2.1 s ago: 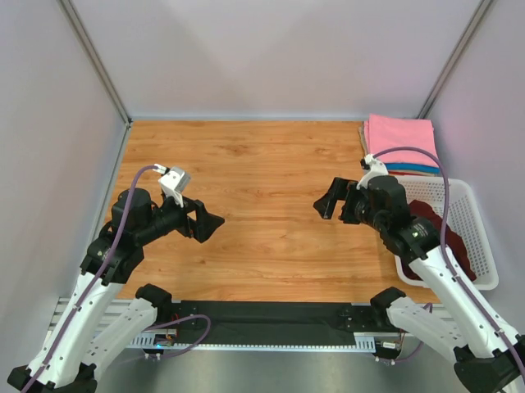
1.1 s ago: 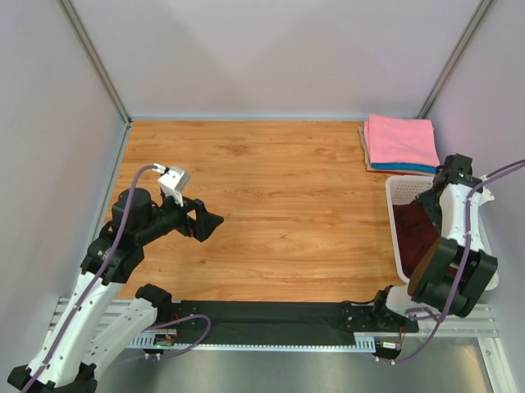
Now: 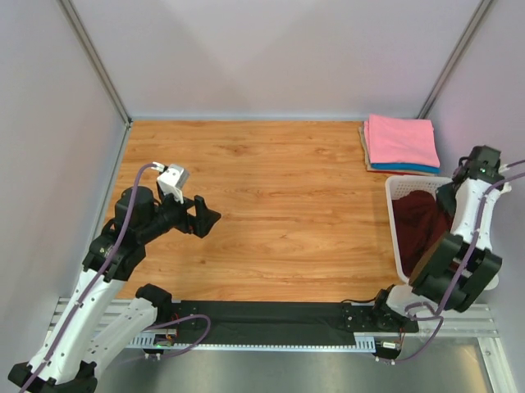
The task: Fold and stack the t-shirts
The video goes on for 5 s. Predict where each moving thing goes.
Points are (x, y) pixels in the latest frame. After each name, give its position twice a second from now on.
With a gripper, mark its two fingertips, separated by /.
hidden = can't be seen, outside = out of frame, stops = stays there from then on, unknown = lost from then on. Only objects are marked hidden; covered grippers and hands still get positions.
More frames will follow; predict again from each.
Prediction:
maroon t-shirt: (430, 234) (401, 124) (274, 201) (254, 216) (255, 215) (256, 214) (264, 218) (265, 213) (270, 205) stops
robot's left gripper: (197, 202)/(220, 213) (184, 200)/(210, 207) (181, 204)/(207, 208) (206, 232)/(228, 229) (201, 237)/(222, 231) (215, 227)/(215, 227) (212, 209)/(212, 209) (239, 193)/(240, 193) (210, 205)/(222, 202) (217, 215)/(229, 211) (228, 207)/(228, 207)
robot's right gripper: (441, 206)/(441, 206) (416, 76)/(416, 76) (291, 212)/(300, 215) (305, 210)/(322, 212) (303, 212)/(316, 216) (314, 215)/(314, 215) (336, 190)/(336, 190) (344, 176)/(344, 176) (306, 194)/(320, 195) (279, 244)/(291, 240) (267, 242)/(280, 244)

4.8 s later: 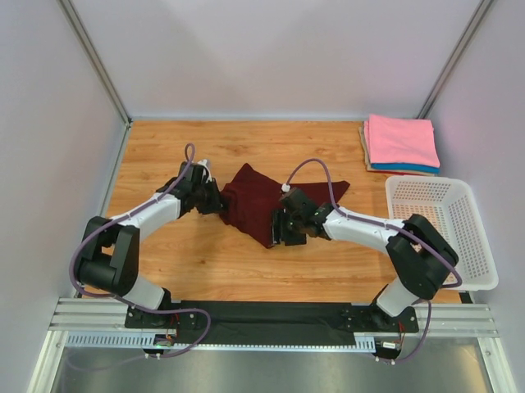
maroon t-shirt: (271, 205) (273, 203) (260, 209) (263, 215) (266, 220) (264, 220) (261, 219) (258, 217) (259, 218) (266, 222) (270, 224)
robot's left gripper: (225, 208)/(226, 208) (226, 203)/(226, 203) (218, 186)/(218, 186) (227, 209)/(231, 208) (252, 212)/(262, 214) (265, 235)/(273, 238) (251, 226)/(251, 226) (237, 217)/(237, 217) (236, 217)/(236, 217) (217, 205)/(217, 205) (225, 206)/(238, 207)
robot's right gripper: (270, 243)/(284, 243) (280, 226)/(280, 226) (309, 193)/(309, 193) (303, 191)/(308, 192) (315, 209)/(324, 210) (316, 239)/(326, 240) (317, 239)/(317, 239) (303, 233)/(313, 235) (300, 243)/(301, 243) (327, 244)/(327, 244) (324, 248)/(325, 248)

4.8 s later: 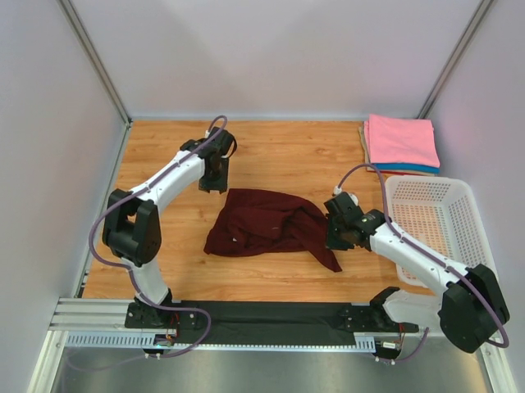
maroon t-shirt: (270, 224) (270, 224) (270, 224) (270, 224) (270, 224) (269, 218) (268, 209) (268, 216) (267, 224) (267, 230) (267, 230)
robot's left gripper: (211, 191)/(221, 192) (245, 221)/(259, 221) (246, 234)/(261, 228) (251, 224)/(252, 224) (213, 200)/(213, 200) (207, 189)/(207, 189) (190, 166)/(190, 166) (203, 178)/(203, 178) (203, 196)/(210, 195) (215, 231)/(220, 228) (214, 235)/(221, 232)
robot's right gripper: (327, 247)/(328, 247) (324, 248)/(324, 248) (323, 249)/(323, 249) (324, 250)/(324, 250) (340, 233)/(340, 233) (346, 227)/(346, 227) (358, 198)/(358, 198) (345, 204)/(345, 204) (328, 199)/(328, 199) (324, 198)/(324, 198) (323, 199)/(323, 199)

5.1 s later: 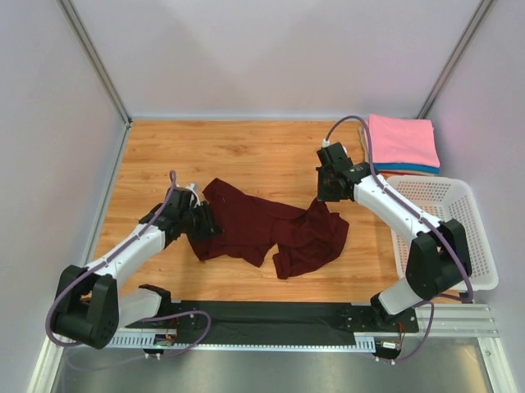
robot's left gripper: (215, 234)/(222, 232) (221, 258)/(225, 257) (211, 243)/(219, 240) (210, 250)/(215, 248) (210, 244)/(215, 243) (212, 244)/(218, 242) (211, 241)/(218, 240) (212, 243)/(218, 241) (213, 237)/(213, 237) (198, 214)/(198, 214) (179, 212)/(179, 212)
robot's right gripper: (323, 199)/(323, 199) (322, 199)/(322, 199) (321, 200)/(321, 200) (321, 201)/(321, 201) (321, 201)/(321, 201) (321, 201)/(321, 201) (321, 201)/(321, 201) (321, 202)/(321, 202) (322, 202)/(322, 202) (326, 206)/(326, 206) (321, 219)/(330, 220)

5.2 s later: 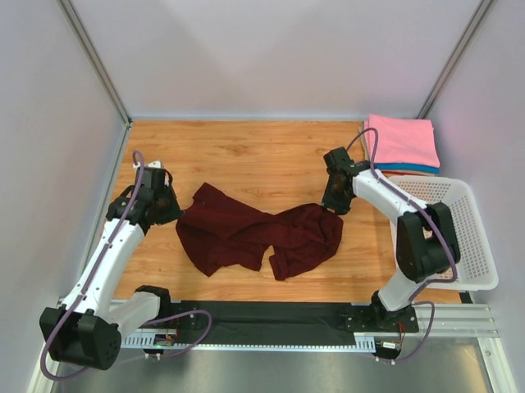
maroon t-shirt: (258, 233) (258, 233) (258, 233) (258, 233) (258, 233) (258, 233) (258, 233) (258, 233) (258, 233) (258, 224) (258, 208)
robot's left gripper: (179, 214)/(179, 214) (185, 220)/(185, 220) (187, 207)/(187, 207) (187, 203)/(187, 203) (189, 203)/(189, 203) (186, 205)/(186, 205) (183, 204)/(183, 204) (183, 204)/(183, 204) (184, 204)/(184, 204) (185, 205)/(185, 205) (173, 144)/(173, 144)
robot's right gripper: (326, 211)/(334, 214) (326, 208)/(331, 210) (331, 204)/(337, 207) (340, 212)/(346, 220) (340, 218)/(345, 225) (341, 218)/(347, 224) (338, 221)/(345, 227) (334, 225)/(341, 231) (334, 229)/(339, 234) (337, 231)/(337, 231) (353, 151)/(353, 151)

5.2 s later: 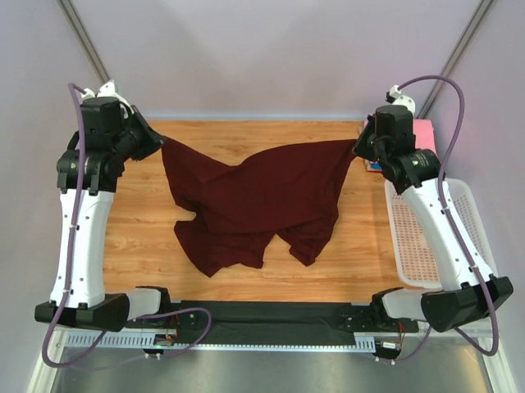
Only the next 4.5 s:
maroon t-shirt: (258, 200) (260, 210) (261, 201) (258, 156) (259, 147) (266, 191) (262, 194) (256, 198) stops
robot's left gripper: (163, 137)/(163, 137) (147, 157)/(147, 157) (156, 131)/(156, 131) (113, 48)/(113, 48) (148, 162)/(148, 162) (159, 228)/(159, 228) (145, 235)/(145, 235) (131, 242)/(131, 242) (130, 248)/(130, 248) (153, 220)/(153, 220)
robot's right gripper: (358, 142)/(358, 142) (382, 151)/(382, 151) (370, 119)/(370, 119) (395, 32)/(395, 32) (380, 149)/(380, 149) (360, 236)/(360, 236) (352, 248)/(352, 248) (348, 253)/(348, 253) (350, 255)/(350, 255) (350, 250)/(350, 250)

